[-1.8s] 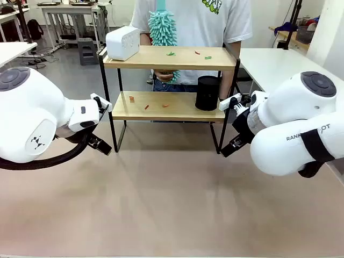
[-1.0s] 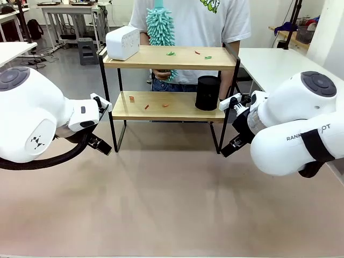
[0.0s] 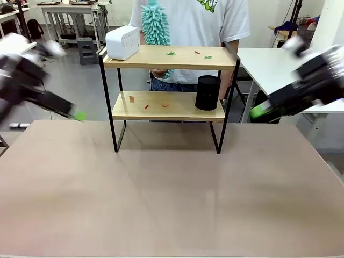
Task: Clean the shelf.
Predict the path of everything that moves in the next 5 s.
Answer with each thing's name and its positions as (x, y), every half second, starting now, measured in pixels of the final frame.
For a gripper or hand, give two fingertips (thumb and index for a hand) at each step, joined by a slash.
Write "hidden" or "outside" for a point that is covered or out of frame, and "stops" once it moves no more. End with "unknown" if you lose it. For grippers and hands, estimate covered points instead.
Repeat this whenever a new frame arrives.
teal microfiber duster: (156, 30) (143, 25) (95, 44) (86, 53) (86, 54) (86, 55) (87, 56) (85, 57) (85, 55) (84, 52) (28, 44)
hand on the left: (157, 63)/(167, 70) (148, 59)/(157, 66) (114, 38)/(119, 50) (105, 37)/(111, 49) (104, 38)/(110, 49) (104, 38)/(110, 49) (104, 39)/(110, 51) (102, 40)/(109, 52) (98, 35)/(101, 46) (104, 99)/(99, 105) (131, 116)/(127, 122)
hand on the right: (217, 114)/(217, 123) (216, 114)/(216, 123) (215, 114)/(216, 123) (215, 114)/(215, 122) (214, 114)/(215, 122) (214, 114)/(215, 122) (214, 114)/(214, 122) (213, 114)/(214, 122) (212, 114)/(212, 122) (210, 114)/(209, 122) (204, 115)/(203, 123)
robot's left gripper: (91, 125)/(78, 119) outside outside outside (17, 44)/(24, 74) (60, 43)/(62, 72) (68, 51)/(70, 72) (73, 57)/(73, 63) (76, 61)/(76, 65) (73, 61)/(73, 64) outside
robot's right gripper: (262, 123)/(247, 119) outside outside stops

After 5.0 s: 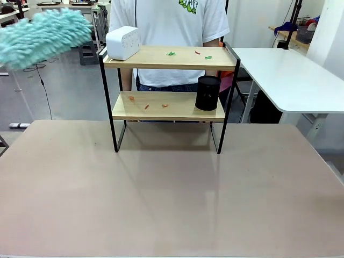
teal microfiber duster: (28, 44) (10, 109) (12, 110) (12, 110) (12, 111) (25, 133) (50, 143) (72, 141) (80, 124) (87, 109) (100, 107)
black cylindrical cup: (207, 93) (207, 93) (207, 93) (197, 80) (185, 26) (183, 13) (181, 3) (183, 1) (205, 1) (216, 1) (211, 1)
hand on the left: (131, 116)/(127, 122) (132, 116)/(131, 122) (131, 115)/(128, 121) (134, 115)/(133, 121) (133, 114)/(131, 121) (132, 114)/(130, 120) (131, 113)/(129, 119) (135, 113)/(133, 119) (149, 114)/(148, 121) (164, 116)/(162, 122) (158, 116)/(157, 122)
hand on the right: (204, 115)/(203, 123) (204, 115)/(203, 123) (200, 75)/(188, 75) (199, 70)/(196, 78) (191, 20)/(192, 23) (192, 8)/(188, 10) (192, 0)/(185, 1) (193, 0)/(186, 0) (215, 0)/(209, 1) (227, 0)/(219, 1) (221, 0)/(214, 1)
robot's left gripper: outside outside outside outside outside outside outside (27, 170)/(24, 169) (37, 152)/(33, 152) (70, 131)/(66, 132) (83, 134)/(78, 135)

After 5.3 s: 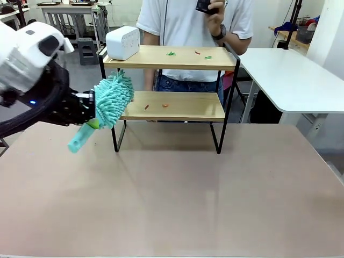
teal microfiber duster: (107, 106) (122, 103) (123, 100) (127, 101) (132, 106) (152, 115) (156, 130) (153, 145) (74, 95) (15, 81) (6, 114)
black cylindrical cup: (207, 1) (199, 1) (199, 0) (201, 1) (202, 1) (202, 1) (202, 1) (202, 1) (202, 2) (199, 6) (194, 40)
wide orange paper scrap: (132, 98) hidden hidden hidden hidden hidden hidden (204, 184) stops
thin red paper scrap: (147, 107) (147, 107) (147, 107) (147, 107) (147, 107) hidden hidden hidden (181, 158) stops
small orange paper scrap: (165, 106) (165, 106) (165, 106) (165, 106) (165, 106) (172, 108) (189, 129) (198, 156) (200, 162) stops
hand on the right: (218, 0)/(211, 1) (210, 0)/(202, 1) (210, 0)/(202, 0) (212, 0)/(203, 1) (213, 0)/(205, 1) (213, 0)/(205, 1) (213, 0)/(205, 1) (213, 0)/(205, 2) (212, 0)/(204, 3) (210, 1)/(201, 7) (204, 35)/(199, 38)
robot's left gripper: (96, 127)/(92, 128) (119, 124)/(115, 126) (121, 121)/(117, 122) (125, 121)/(122, 122) (128, 128)/(125, 129) (143, 136)/(139, 137) (138, 158)/(136, 158) (114, 159)/(112, 160) (21, 127)/(20, 128) outside outside

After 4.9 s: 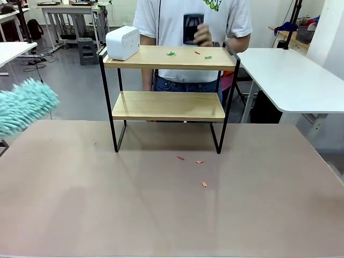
teal microfiber duster: (6, 117) (3, 102) (3, 102) (3, 102) (5, 85) (31, 17) (97, 11) (87, 7) (114, 15) (143, 33) (157, 45)
black cylindrical cup: (193, 29) (196, 86) stops
white power socket box: (123, 43) (123, 43) (123, 43) (137, 31) (167, 9) (172, 12) (171, 14) (177, 9) (185, 5) (194, 6) (198, 8)
hand on the left: (153, 115)/(152, 121) (152, 115)/(151, 121) (148, 115)/(147, 121) (142, 115)/(141, 121) (137, 115)/(136, 121) (135, 115)/(134, 121) (135, 115)/(134, 121) (137, 115)/(137, 121) (143, 115)/(143, 121) (151, 115)/(150, 121) (153, 115)/(152, 121)
hand on the right: (204, 24)/(197, 27) (206, 76)/(206, 83) (190, 15)/(175, 21) (152, 7)/(144, 19) (175, 1)/(162, 0) (182, 5)/(166, 1) (181, 7)/(164, 2) (187, 2)/(171, 1) (197, 0)/(181, 0) (207, 0)/(191, 0) (210, 0)/(194, 0)
robot's left gripper: outside outside outside outside outside (5, 5)/(1, 10) (89, 21)/(84, 25) (68, 8)/(64, 12) (115, 29)/(111, 31) (138, 42)/(134, 44) (151, 56)/(146, 57)

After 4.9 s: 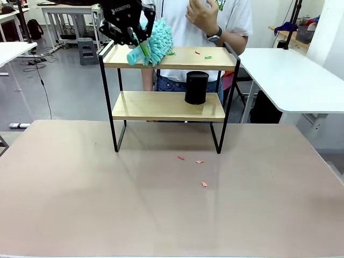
teal microfiber duster: (154, 45) (172, 46) (185, 48) (176, 47) (142, 28) (109, 8) (70, 30) (42, 64) (56, 90) (54, 81) (53, 76)
white power socket box: (198, 8) (199, 10) (200, 11) (201, 11) (201, 11) (200, 10) (185, 8) (164, 12) (136, 39) stops
crumpled green paper scrap: (171, 54) (187, 56) (201, 59) (203, 73) (205, 109) (206, 146) (206, 153) stops
thin red paper scrap: (197, 53) (203, 54) (209, 56) (218, 73) (232, 126) (245, 180) (248, 191) stops
small green paper scrap: (208, 58) (208, 58) (209, 59) (211, 74) (211, 117) (212, 161) (212, 169) stops
hand on the right: (210, 0)/(193, 0) (211, 0)/(197, 0) (213, 1)/(200, 0) (214, 2)/(201, 0) (212, 2)/(199, 0) (210, 2)/(197, 0) (194, 1)/(181, 0) (170, 4)/(158, 5) (147, 22)/(135, 29) (193, 48)/(185, 54) (230, 115)/(233, 122)
robot's left gripper: (148, 55)/(144, 56) (166, 55)/(161, 56) (175, 60)/(171, 61) (156, 60)/(152, 61) (117, 51)/(115, 53) (89, 16)/(87, 19) outside (38, 81)/(34, 83) (46, 103)/(43, 105) (44, 97)/(41, 98) (45, 98)/(41, 99)

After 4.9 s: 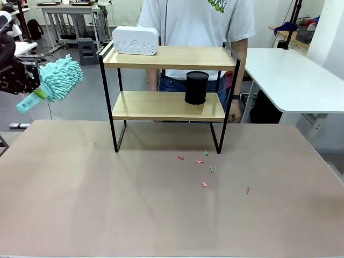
teal microfiber duster: (54, 82) (48, 51) (40, 1) (118, 34) (162, 64) (204, 97) (211, 98) stops
hand on the left: (159, 115)/(159, 121) (150, 115)/(149, 121) (149, 115)/(148, 121) (152, 115)/(150, 121) (154, 115)/(152, 121) outside (154, 115)/(152, 121) stops
hand on the right: (232, 116)/(235, 123) (219, 114)/(221, 122) (220, 115)/(221, 123) (221, 114)/(223, 122) (222, 114)/(223, 121) outside outside outside outside outside outside
robot's left gripper: (45, 98)/(41, 99) (42, 71)/(39, 73) outside/(43, 2) (91, 89)/(92, 90) (93, 89)/(94, 91) (118, 118)/(120, 120) (127, 109)/(128, 111) (127, 111)/(129, 113) stops
robot's right gripper: outside outside (330, 49)/outside (296, 38)/(307, 1) (295, 35)/outside (252, 35)/outside (259, 74)/(272, 40) (268, 83)/(283, 54) (265, 88)/(280, 60) (264, 95)/(270, 84) (267, 100)/(272, 93)

